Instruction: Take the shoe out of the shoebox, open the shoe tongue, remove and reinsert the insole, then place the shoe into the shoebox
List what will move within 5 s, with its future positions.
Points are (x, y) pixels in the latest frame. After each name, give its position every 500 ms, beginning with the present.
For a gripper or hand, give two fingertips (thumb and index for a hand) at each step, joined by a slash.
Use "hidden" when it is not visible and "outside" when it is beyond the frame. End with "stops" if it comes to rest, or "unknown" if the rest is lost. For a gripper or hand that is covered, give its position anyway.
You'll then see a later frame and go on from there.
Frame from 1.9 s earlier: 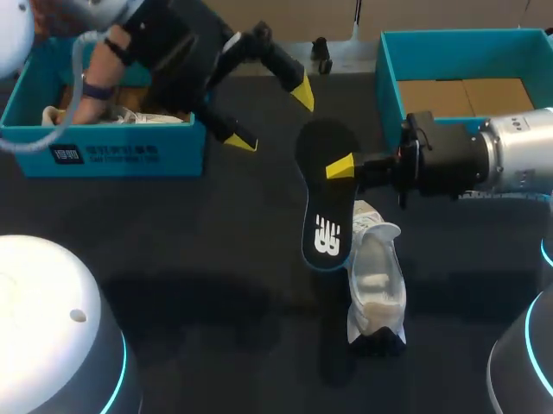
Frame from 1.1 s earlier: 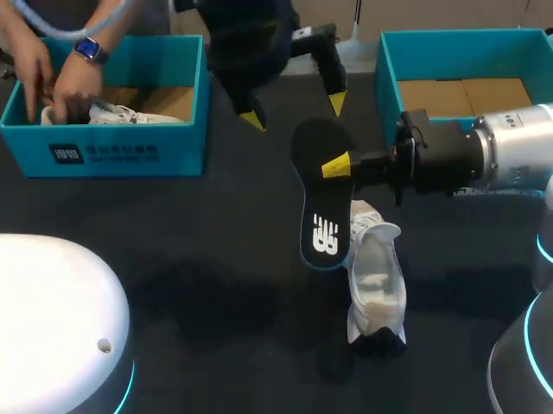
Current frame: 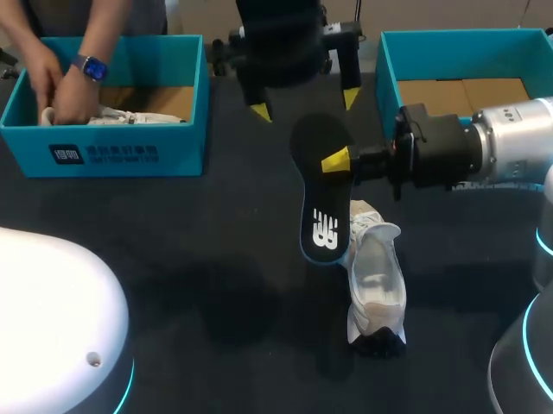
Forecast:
black and blue insole: (323, 187) (324, 187) (324, 188) (326, 188) (333, 187) (337, 187) (341, 188) (339, 188) (337, 187) (328, 187) (319, 188)
hand on the left: (60, 93)/(43, 117) (59, 93)/(44, 117) (58, 93)/(44, 116) (58, 87)/(45, 109) (61, 57)/(47, 77) outside outside outside outside outside outside
hand on the right: (54, 123)/(67, 130) (54, 123)/(67, 129) (54, 123)/(66, 128) (57, 121)/(68, 126) (71, 112)/(82, 120) outside outside outside outside outside (186, 19)/(194, 24)
robot's left gripper: (343, 103)/(274, 115) (343, 103)/(275, 116) (359, 89)/(291, 112) (349, 87)/(286, 120) (337, 87)/(281, 126) (322, 91)/(276, 136) (309, 96)/(273, 145) (305, 93)/(274, 145) (287, 100)/(266, 150) (282, 119)/(269, 167) (291, 135)/(286, 169)
robot's right gripper: (323, 170)/(323, 171) (322, 172)/(323, 174) (322, 172)/(323, 174) (325, 169)/(325, 170) (332, 168)/(333, 170) (338, 169)/(338, 171) (342, 169)/(342, 171) (338, 169)/(339, 171) (337, 168)/(338, 170) (334, 164)/(334, 166) (319, 168)/(319, 170)

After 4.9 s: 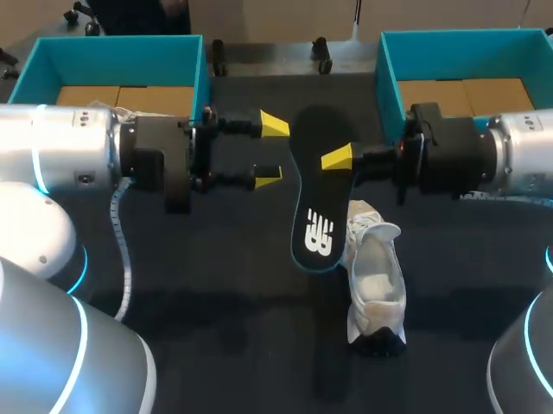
black and blue insole: (321, 187) (308, 191) (304, 194) (305, 192) (307, 194) (304, 196) (301, 200) (299, 198) (298, 196) (296, 191) (299, 185)
hand on the right: (168, 14)/(175, 18) (262, 40)/(271, 47) (413, 22)/(422, 28) (475, 13)/(485, 19) outside outside outside outside outside outside outside
robot's left gripper: (288, 132)/(281, 172) (307, 142)/(305, 161) (318, 147)/(316, 162) (317, 151)/(316, 163) (316, 157)/(315, 163) (313, 160)/(313, 164) (310, 170)/(310, 173) (310, 173)/(310, 177) (310, 171)/(310, 175) (312, 173)/(312, 178) (315, 178)/(314, 182)
robot's right gripper: (322, 166)/(322, 168) (308, 171)/(308, 173) (302, 171)/(302, 173) (304, 170)/(304, 172) (306, 170)/(306, 172) (308, 167)/(309, 183) (334, 153)/(342, 192) (358, 160)/(379, 178) (360, 159)/(388, 173) (384, 176)/(413, 165) (411, 206)/(424, 168)

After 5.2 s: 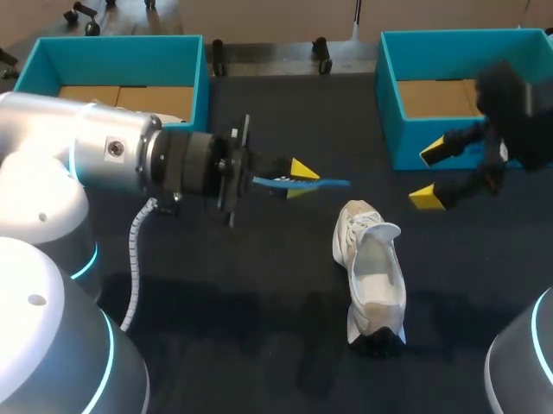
black and blue insole: (302, 182) (305, 184) (315, 193) (325, 202) (328, 204) (327, 204) (336, 206) (348, 211) (353, 217) (355, 223) (357, 224)
robot's left gripper: (318, 180)/(317, 184) (321, 187)/(320, 191) (328, 197)/(328, 201) (342, 209)/(342, 214) (343, 209)/(343, 213) (341, 210)/(341, 214) (344, 217)/(344, 221) (357, 225)/(356, 229) (359, 230)/(359, 234) (360, 237)/(360, 240) (362, 238)/(361, 242)
robot's right gripper: (415, 203)/(424, 164) (413, 199)/(422, 158) (432, 233)/(438, 185) (435, 247)/(443, 198) (436, 247)/(443, 198) (451, 254)/(453, 203) (456, 243)/(455, 195) (453, 258)/(449, 211) (438, 278)/(432, 230) (431, 290)/(427, 242) (429, 289)/(425, 242)

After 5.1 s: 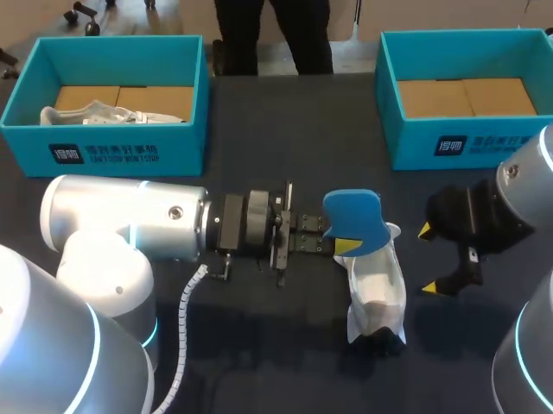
black and blue insole: (357, 224) (358, 226) (365, 245) (371, 265) (380, 276) (389, 277) (389, 279) (388, 282) (387, 282) stops
robot's left gripper: (362, 238)/(361, 242) (361, 239)/(361, 243) (367, 257)/(367, 261) (371, 269)/(370, 273) (385, 274)/(385, 278) (395, 276)/(395, 280) (394, 277)/(394, 280) (391, 282)/(390, 285) (389, 280)/(389, 283) (386, 280)/(386, 284) (391, 266)/(390, 286)

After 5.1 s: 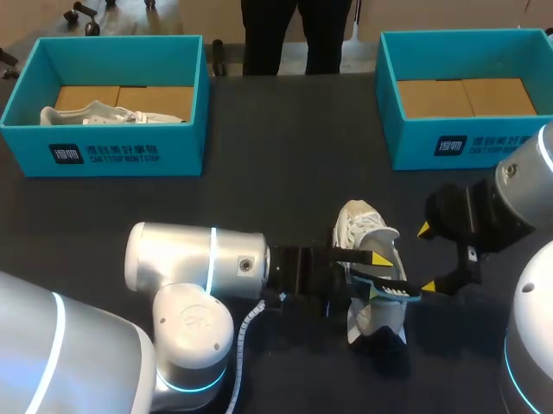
black and blue insole: (384, 285) (383, 284) (381, 282) (381, 279) (381, 273) (380, 270) stops
robot's left gripper: (390, 267)/(389, 286) (382, 280)/(381, 284) (382, 275)/(381, 280) (384, 274)/(382, 284) (378, 278)/(377, 281) (384, 266)/(381, 285) (378, 282)/(377, 285) (381, 272)/(380, 278) (380, 279)/(379, 283) (383, 275)/(382, 278) (388, 279)/(386, 285)

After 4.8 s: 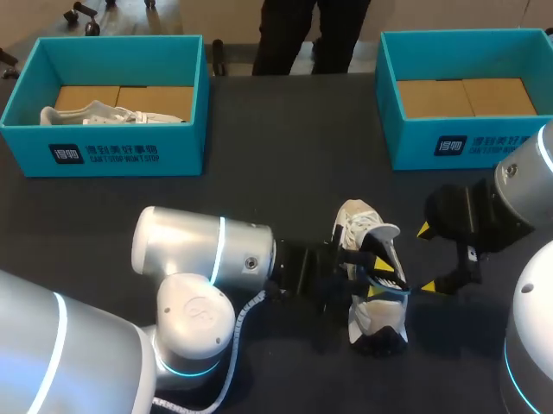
robot's left gripper: (391, 270)/(388, 286) (384, 281)/(383, 284) (392, 266)/(388, 283) (384, 283)/(383, 286) (390, 275)/(387, 284) (391, 250)/(380, 290) (391, 251)/(380, 288) (398, 249)/(385, 293) (392, 235)/(375, 285) (383, 239)/(356, 283) (368, 236)/(332, 272)

